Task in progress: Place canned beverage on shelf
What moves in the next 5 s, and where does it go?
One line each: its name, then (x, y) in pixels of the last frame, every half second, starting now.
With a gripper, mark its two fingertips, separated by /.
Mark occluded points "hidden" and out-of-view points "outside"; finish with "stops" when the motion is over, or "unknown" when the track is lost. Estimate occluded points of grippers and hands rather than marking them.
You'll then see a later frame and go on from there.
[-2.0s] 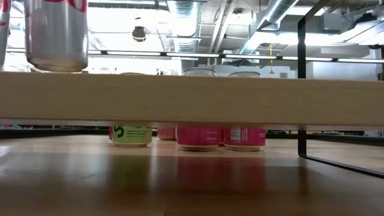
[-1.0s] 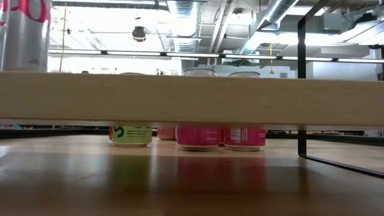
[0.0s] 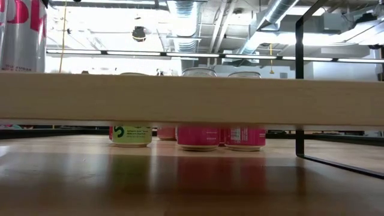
silver Diet Coke can: (23, 37) (20, 40) (17, 43) (22, 46) (22, 45) (25, 45) (27, 45) stops
left gripper: (8, 5)/(46, 8) (7, 8)/(40, 10) (5, 12)/(34, 11) (8, 16)/(41, 17) (8, 14)/(40, 14) (11, 12)/(48, 12) outside outside outside outside outside
right gripper: outside outside outside outside outside outside outside outside outside (238, 19)/(246, 22) (228, 61)/(238, 62)

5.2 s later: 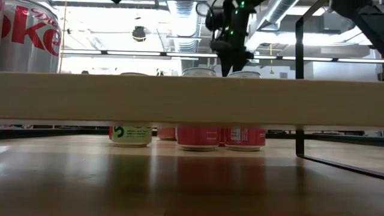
right gripper: (224, 78)/(235, 78) (224, 80)/(238, 81) (223, 84)/(240, 85) (218, 91)/(240, 92) (220, 90)/(239, 91) (224, 85)/(236, 87) (222, 86)/(234, 88) (218, 88)/(239, 91) (215, 95)/(241, 97) (215, 100)/(242, 102) (215, 108)/(241, 110)

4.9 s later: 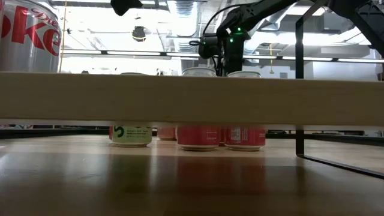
red and blue strawberry soda can: hidden hidden hidden (212, 61) (196, 13) hidden hidden (228, 11) (235, 19) (248, 21) (259, 23)
right gripper: (215, 108)/(241, 110) (217, 110)/(239, 112) (212, 105)/(235, 107) (204, 51)/(225, 50) outside outside outside outside outside outside outside

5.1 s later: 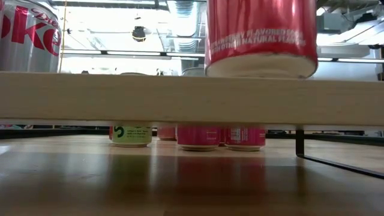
red and blue strawberry soda can: (261, 23) (244, 31) (222, 32) stops

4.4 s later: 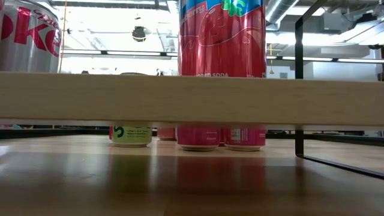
red and blue strawberry soda can: (222, 32) (221, 32) (221, 31) (218, 30) (205, 29) (161, 32) (95, 22) (32, 10) (24, 16) (11, 26) (10, 23)

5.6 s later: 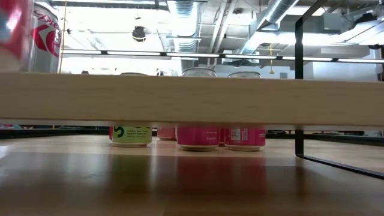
left gripper: outside outside outside outside outside outside outside (138, 19)/(146, 22) (130, 56)/(143, 58) (122, 84)/(139, 84) (115, 99)/(133, 98)

